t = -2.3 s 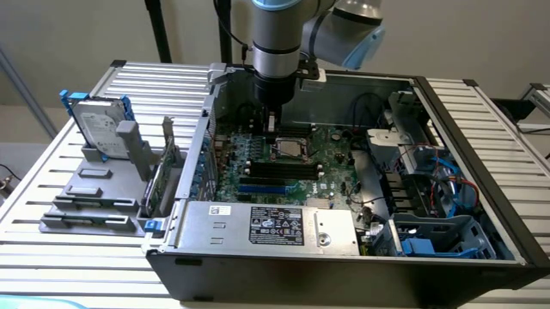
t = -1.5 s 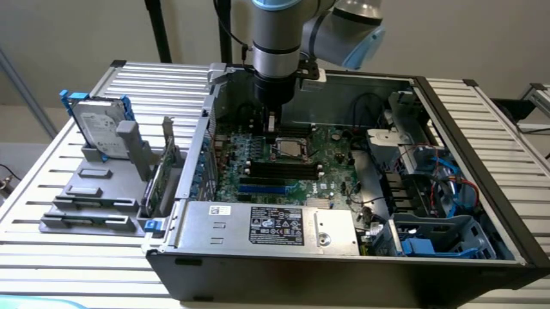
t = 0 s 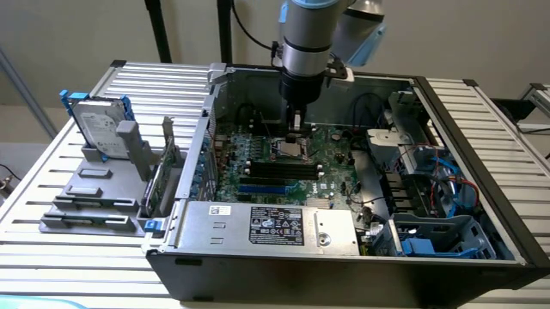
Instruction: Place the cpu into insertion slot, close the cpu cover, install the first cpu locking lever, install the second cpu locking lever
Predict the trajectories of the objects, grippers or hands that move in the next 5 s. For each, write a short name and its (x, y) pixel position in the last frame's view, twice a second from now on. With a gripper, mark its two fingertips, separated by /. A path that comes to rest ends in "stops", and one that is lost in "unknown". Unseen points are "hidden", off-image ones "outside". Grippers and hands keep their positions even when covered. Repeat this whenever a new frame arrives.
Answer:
first metal cpu locking lever: (315, 152) (315, 152) (315, 152) (315, 152) (315, 152) (315, 152) (315, 152) (315, 152) (314, 150) (310, 147) (306, 143)
gripper: (290, 142)/(290, 142) (301, 139)/(301, 139) (312, 135)/(312, 135) (323, 132)/(323, 132) (334, 131)/(334, 131) (337, 133)/(337, 133) (336, 136)/(336, 136) (335, 138)/(335, 138) (331, 138)/(331, 138) (325, 137)/(325, 137) (320, 137)/(320, 137)

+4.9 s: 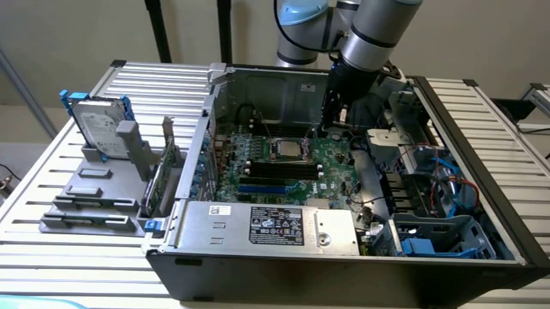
first metal cpu locking lever: (306, 143) (305, 143) (304, 143) (302, 144) (300, 146) (295, 149) (292, 151) (290, 153) (290, 154) stops
gripper: (321, 137)/(321, 137) (316, 137)/(316, 137) (310, 139)/(310, 139) (304, 141)/(304, 141) (297, 143)/(297, 143) (286, 144)/(286, 143) (276, 144)/(276, 143) (275, 143)/(275, 143) (275, 144)/(275, 144) stops

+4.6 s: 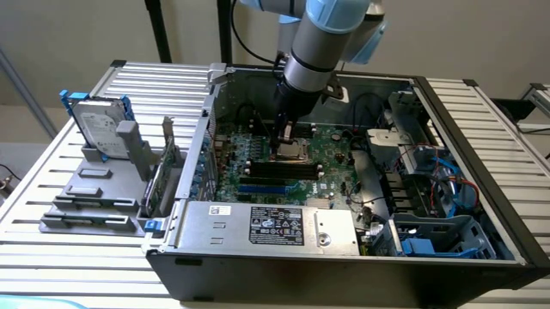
gripper: (274, 147)/(274, 147) (274, 149)/(274, 149) (273, 150)/(273, 150) (273, 151)/(273, 151) (273, 150)/(273, 150) (272, 146)/(272, 146) (267, 144)/(267, 144) (261, 144)/(261, 144) stops

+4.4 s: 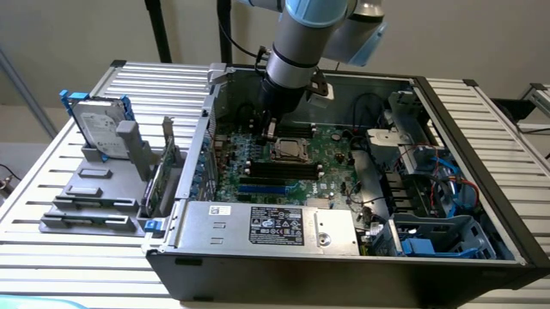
gripper: (261, 144)/(261, 144) (261, 144)/(261, 144) (259, 144)/(259, 144) (255, 142)/(255, 142) (254, 139)/(254, 139) (254, 136)/(254, 136) (255, 133)/(255, 133) stops

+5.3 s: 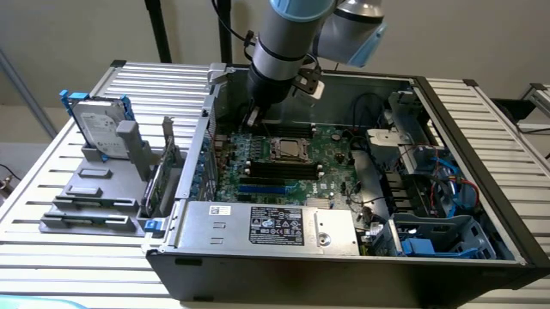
gripper: (253, 129)/(253, 129) (252, 128)/(252, 128) (253, 126)/(253, 126) (253, 124)/(253, 124) (253, 122)/(254, 122) (254, 120)/(254, 120) (253, 119)/(254, 118) (254, 117)/(254, 117) (254, 117)/(254, 117) stops

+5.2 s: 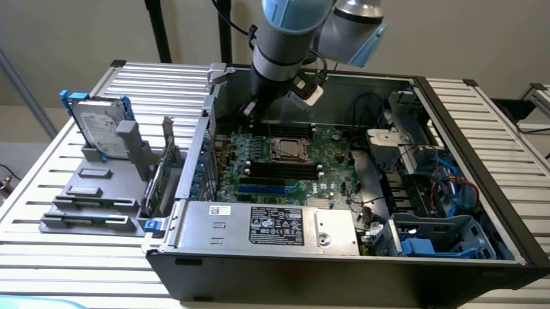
second metal cpu locking lever: (268, 125) (272, 126) (277, 127) (280, 130) stops
gripper: (260, 116)/(260, 116) (266, 115)/(266, 115) (272, 115)/(272, 115) (273, 116)/(274, 116) (273, 117)/(274, 117) (273, 121)/(273, 121) (273, 124)/(273, 124) (273, 127)/(273, 127) (274, 130)/(274, 130) stops

